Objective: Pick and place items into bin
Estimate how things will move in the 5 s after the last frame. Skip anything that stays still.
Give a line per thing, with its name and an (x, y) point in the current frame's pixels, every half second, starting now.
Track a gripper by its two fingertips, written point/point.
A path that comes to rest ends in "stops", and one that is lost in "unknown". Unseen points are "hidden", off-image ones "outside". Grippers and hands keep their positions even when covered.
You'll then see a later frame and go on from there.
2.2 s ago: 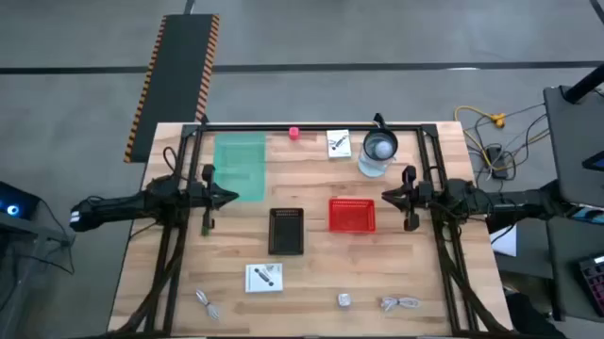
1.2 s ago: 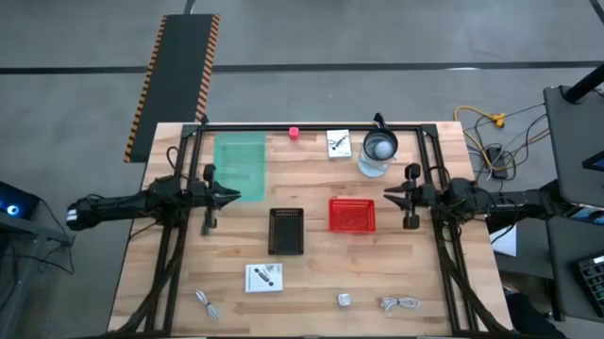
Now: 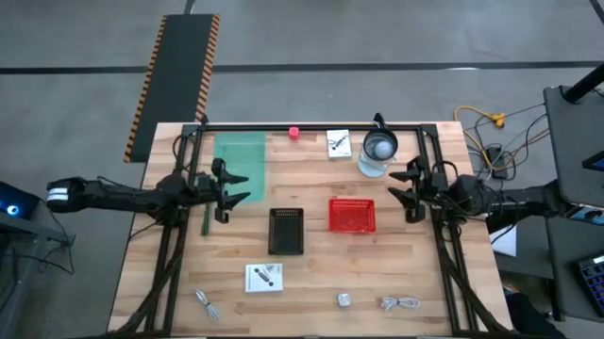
robot's right gripper: (386, 188)/(386, 175) (375, 182)/(378, 175) (381, 193)/(387, 189) (397, 201)/(405, 198) (400, 204)/(407, 201) (403, 208)/(413, 203) (405, 208)/(415, 203) (405, 209)/(415, 204) (405, 212)/(411, 209) stops

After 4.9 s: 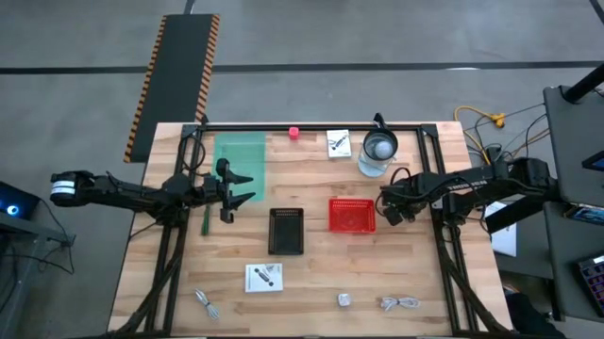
black marker pen: (407, 206) (407, 206) (407, 206) hidden (385, 208) (376, 205) (365, 205) (363, 201) (361, 198) stops
robot's left gripper: (254, 179)/(255, 192) (254, 179)/(255, 192) (254, 179)/(255, 192) (254, 180)/(255, 192) (254, 179)/(255, 192) (254, 180)/(255, 192) (254, 179)/(255, 192) (254, 179)/(255, 191) (254, 179)/(255, 192) (256, 179)/(257, 192) (281, 178)/(282, 190)
robot's right gripper: (407, 212)/(409, 211) (404, 212)/(406, 211) (404, 217)/(405, 215) (402, 230)/(403, 228) (389, 226)/(390, 225) (378, 211)/(378, 210) (362, 207)/(361, 206) (360, 196)/(360, 195) stops

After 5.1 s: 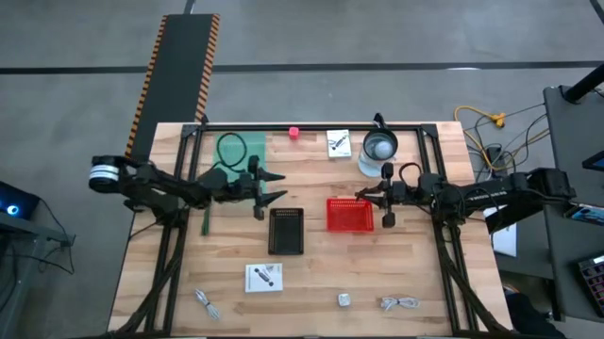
black marker pen: (358, 198) (349, 199) (328, 197) (317, 196) (311, 196) stops
robot's left gripper: (287, 178)/(288, 190) (307, 180)/(308, 193) (307, 181)/(308, 193) (308, 183)/(308, 195) (308, 184)/(308, 197) (310, 184)/(310, 197) (314, 185)/(315, 197) (314, 185)/(315, 197) (314, 191)/(314, 192) stops
robot's right gripper: (357, 195)/(357, 193) (348, 196)/(348, 195) (326, 196)/(326, 195) (315, 195)/(315, 194) (308, 195)/(308, 194) (306, 196)/(306, 194) (306, 197)/(306, 196) (306, 198)/(306, 196) (306, 198)/(306, 197) (307, 202)/(307, 195) (312, 207)/(312, 192)

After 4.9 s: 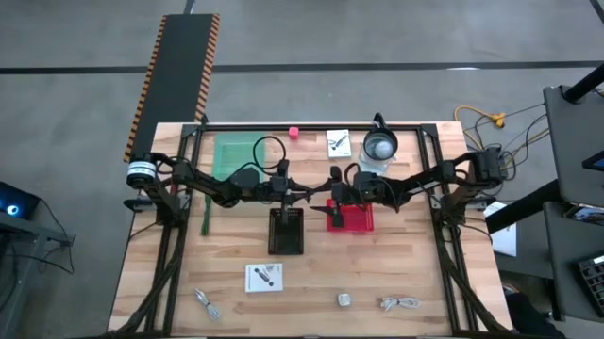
black marker pen: (309, 197) (309, 197) (308, 196) (305, 195) (299, 191) (292, 186) (285, 180) hidden hidden hidden hidden
robot's left gripper: (313, 191)/(313, 192) (313, 191)/(313, 192) (313, 190)/(313, 191) (311, 189)/(311, 190) (304, 180)/(304, 181) (299, 177)/(300, 178) (294, 172)/(294, 173) (285, 170)/(286, 170) (271, 160)/(272, 161) (255, 143)/(256, 144) (245, 135)/(245, 136)
robot's right gripper: (310, 207)/(310, 192) (323, 204)/(324, 190) (325, 204)/(326, 191) stops

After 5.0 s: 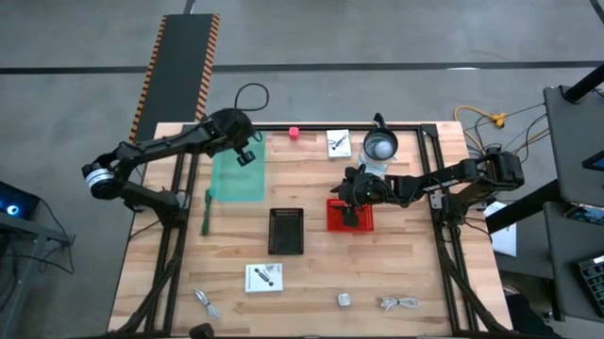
robot's left gripper: (245, 135)/(245, 136) (252, 144)/(252, 144) (248, 142)/(248, 143) (247, 142)/(247, 143) (247, 139)/(247, 145) (245, 137)/(246, 143) (240, 140)/(244, 146) (241, 152)/(247, 155) (242, 156)/(248, 159) (235, 165)/(242, 167) (241, 173)/(247, 176)

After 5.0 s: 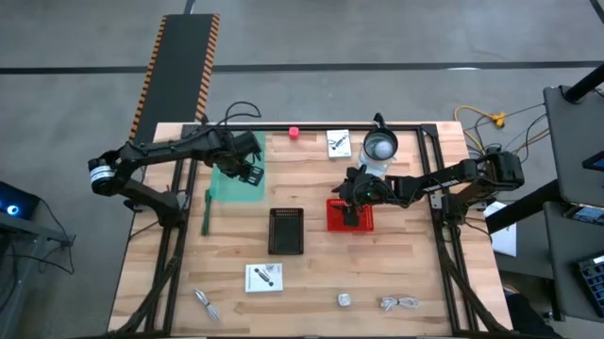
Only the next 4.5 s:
robot's left gripper: (241, 173)/(247, 176) (245, 190)/(251, 193) (244, 199)/(251, 203) (243, 205)/(249, 209) (238, 211)/(244, 215) (235, 217)/(241, 221) (223, 214)/(229, 218) (205, 221)/(212, 224) stops

